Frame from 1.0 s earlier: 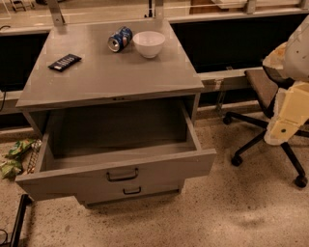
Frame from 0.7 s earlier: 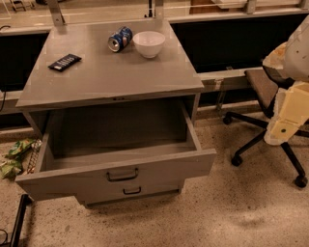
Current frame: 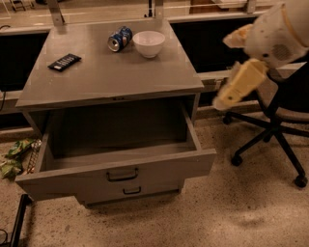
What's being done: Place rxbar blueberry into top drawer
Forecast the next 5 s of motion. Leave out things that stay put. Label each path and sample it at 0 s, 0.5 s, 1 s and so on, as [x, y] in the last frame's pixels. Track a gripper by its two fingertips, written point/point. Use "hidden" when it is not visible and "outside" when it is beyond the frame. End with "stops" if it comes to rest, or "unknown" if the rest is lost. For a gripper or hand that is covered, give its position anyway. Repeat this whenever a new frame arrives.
robot gripper: [217, 105]/[225, 41] [143, 77]/[162, 24] [125, 65]/[149, 14] [108, 81]/[136, 40] [93, 85]/[123, 50] [81, 83]/[111, 51] [68, 81]/[99, 52] [57, 76]/[88, 50] [47, 71]/[77, 48] [46, 69]/[74, 50] [48, 68]/[68, 54]

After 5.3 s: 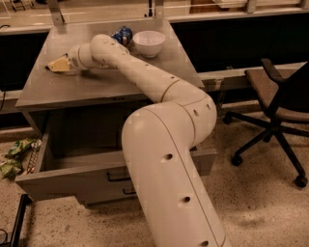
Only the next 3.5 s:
dark blue rxbar snack bar: [60, 62] [67, 65] [73, 68] [83, 82] [90, 96] [121, 140] [131, 154] [131, 154]
robot gripper: [49, 67]/[65, 57] [62, 64]/[69, 56] [75, 61]/[72, 55] [87, 75]/[84, 68] [95, 88]/[92, 82] [95, 107]/[92, 101] [94, 119]/[90, 112] [101, 105]/[98, 99]

